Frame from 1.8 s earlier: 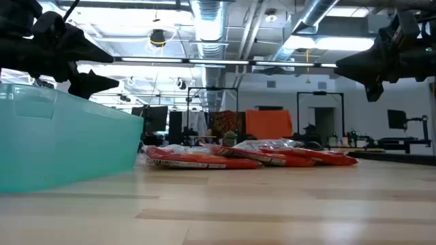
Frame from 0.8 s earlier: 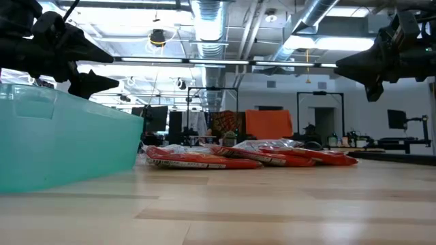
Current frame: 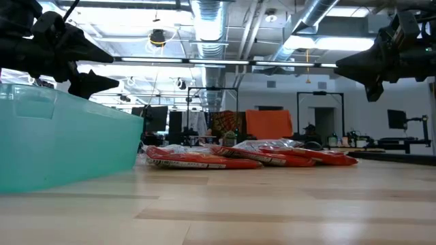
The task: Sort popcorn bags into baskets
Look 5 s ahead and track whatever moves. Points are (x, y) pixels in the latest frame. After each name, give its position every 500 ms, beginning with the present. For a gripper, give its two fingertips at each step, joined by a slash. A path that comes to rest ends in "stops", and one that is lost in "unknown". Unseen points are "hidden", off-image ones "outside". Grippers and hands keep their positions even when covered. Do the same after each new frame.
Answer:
robot's left gripper: (119, 81)/(111, 58) (119, 81)/(111, 58) (119, 81)/(111, 57) (120, 86)/(122, 63) (117, 86)/(122, 62) (124, 58)/(127, 31) (166, 77)/(180, 67) (175, 142)/(184, 138) (171, 157)/(175, 157) (169, 153)/(169, 153) (171, 135)/(171, 135)
robot's right gripper: (337, 65)/(336, 72) (337, 65)/(336, 72) (336, 69)/(334, 72) (336, 58)/(334, 65) (336, 51)/(335, 60) (335, 56)/(334, 65) (334, 58)/(334, 77) (334, 60)/(334, 78) stops

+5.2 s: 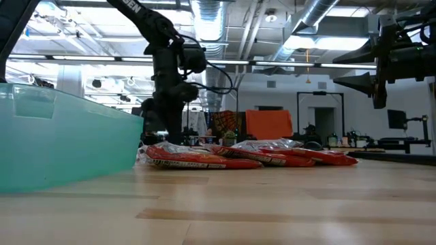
red popcorn bag: (176, 152) (176, 152) (176, 152) (176, 152) (176, 152) (177, 153) (178, 149) (171, 126) (132, 97) (60, 90) hidden
robot's left gripper: (173, 133)/(174, 133) (178, 133)/(180, 133) (197, 128)/(200, 127) (199, 119)/(203, 111) (181, 145)/(188, 148) (171, 160)/(175, 162) (170, 160)/(170, 160) (174, 133)/(174, 133) (134, 77)/(134, 77) (39, 63)/(39, 63) outside
robot's right gripper: (334, 63)/(334, 81) (334, 63)/(334, 81) (334, 63)/(334, 81) (334, 64)/(334, 81) (333, 64)/(334, 82) (333, 65)/(334, 82) (333, 65)/(334, 82) (333, 65)/(334, 82) (332, 67)/(334, 84) (330, 75)/(333, 91) (330, 75)/(333, 91)

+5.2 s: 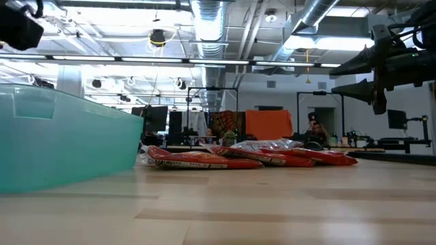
red popcorn bag: (200, 160) (200, 160) (200, 160) (200, 160) (200, 160) (200, 160) (202, 160) (208, 160) (213, 159) (201, 131) (176, 101)
red popcorn bag: (260, 157) (260, 157) (260, 157) (260, 157) (260, 157) (260, 157) (260, 156) (261, 155) (263, 153) (266, 148) (268, 145)
red popcorn bag: (310, 157) (310, 157) (310, 157) (310, 157) (310, 157) (310, 157) (310, 157) (311, 157) (313, 157) (327, 158) (340, 159)
robot's left gripper: outside outside outside (93, 74)/(106, 61) (157, 111)/(166, 98) (186, 146)/(192, 137) (183, 155)/(187, 150) (182, 171)/(184, 168) (185, 169)/(185, 169) (202, 131)/(202, 131) (177, 87)/(177, 87)

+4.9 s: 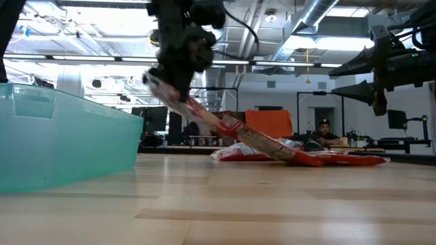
red popcorn bag: (191, 109) (116, 72) (60, 48) (53, 73) (52, 76) (47, 85) (43, 103) (41, 131) (46, 149) (48, 157) (48, 157)
red popcorn bag: (268, 144) (268, 153) (267, 159) stops
teal plastic basket: (63, 137) (63, 137) (63, 137) (63, 137) (63, 137) (63, 137) (64, 137) (69, 138) (73, 138) stops
robot's left gripper: (184, 101)/(184, 101) (120, 53)/(120, 53) (51, 39)/(51, 39) (38, 59)/(38, 59) (42, 65)/(42, 65) (44, 75)/(44, 75) (50, 84)/(50, 84) (47, 118)/(50, 117) (43, 114)/(74, 106) (130, 84)/(150, 72) (210, 116)/(219, 107)

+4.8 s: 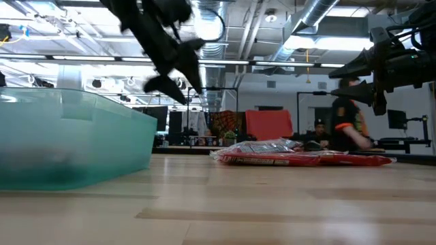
red popcorn bag: (258, 150) (258, 150) (257, 150) (255, 150) (254, 150) (253, 150) (252, 151) (250, 152) (243, 150) (239, 124) (225, 145)
robot's left gripper: (191, 104)/(203, 93) (232, 125)/(239, 120) (237, 146)/(242, 144) (235, 148)/(235, 148) (238, 127)/(238, 127) (261, 114)/(265, 109) (256, 142)/(268, 144) (250, 158)/(255, 161) (256, 146)/(256, 146) (247, 110)/(247, 110) (217, 68)/(217, 68)
robot's right gripper: (330, 78)/(332, 93) (330, 78)/(332, 93) (330, 78)/(332, 94) (330, 78)/(332, 94) (330, 78)/(332, 94) (330, 78)/(332, 94) (329, 82)/(332, 97) (328, 85)/(332, 101) stops

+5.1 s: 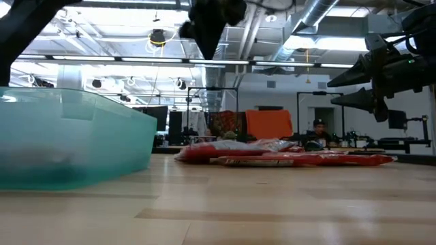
red popcorn bag: (48, 157) (48, 157) (48, 157) (48, 157) (48, 157) (48, 157) (48, 157) (48, 157) (48, 157) (48, 157) (59, 159)
red popcorn bag: (222, 151) (221, 151) (221, 151) (221, 151) (220, 152) (204, 148) (161, 111) (117, 89) (81, 90) (72, 104) (77, 135)
teal plastic basket: (74, 138) (74, 138) (74, 138) (74, 138) (74, 138) (74, 138) (74, 138) (74, 138) (74, 138) (74, 138) (83, 139)
robot's left gripper: (212, 60)/(212, 60) (229, 83)/(234, 78) (226, 109)/(233, 107) (231, 123)/(242, 120) (220, 167)/(229, 171) (218, 164)/(218, 164) (192, 103)/(192, 103) (101, 64)/(101, 64) (68, 75)/(68, 75) (101, 104)/(101, 104) (118, 115)/(126, 113)

